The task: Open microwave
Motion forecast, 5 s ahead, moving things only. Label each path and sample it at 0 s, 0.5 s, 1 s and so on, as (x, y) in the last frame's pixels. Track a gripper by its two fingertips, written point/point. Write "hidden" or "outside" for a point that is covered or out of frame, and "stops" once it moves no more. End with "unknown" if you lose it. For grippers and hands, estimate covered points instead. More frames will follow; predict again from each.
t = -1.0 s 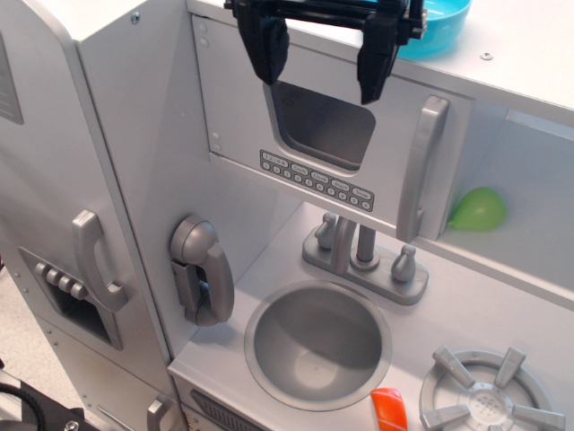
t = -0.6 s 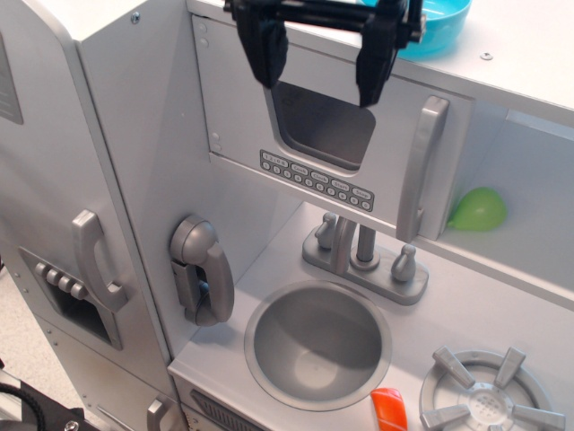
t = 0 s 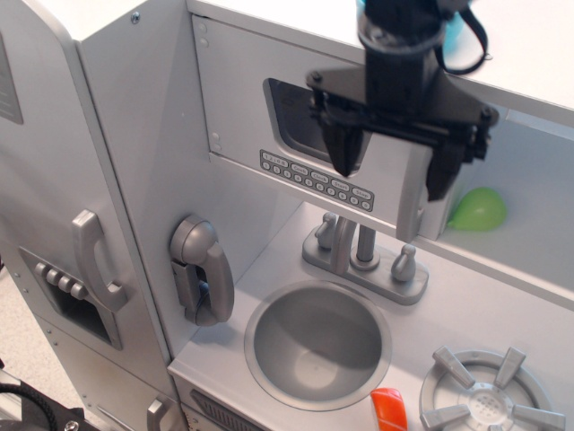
white microwave door: (326, 127) (326, 127) (326, 127) (326, 127) (316, 140) (305, 152) (305, 152) (305, 152) (305, 152) (271, 165) (224, 177)
black robot gripper: (345, 176)/(434, 200) (377, 185)/(459, 210) (398, 174)/(465, 194) (400, 173)/(439, 182) (364, 189)/(401, 200) (326, 211)/(387, 233) (406, 244)/(492, 283) (506, 220)/(569, 257) (448, 184)/(542, 215) (373, 176)/(461, 208) (304, 165)/(390, 195)

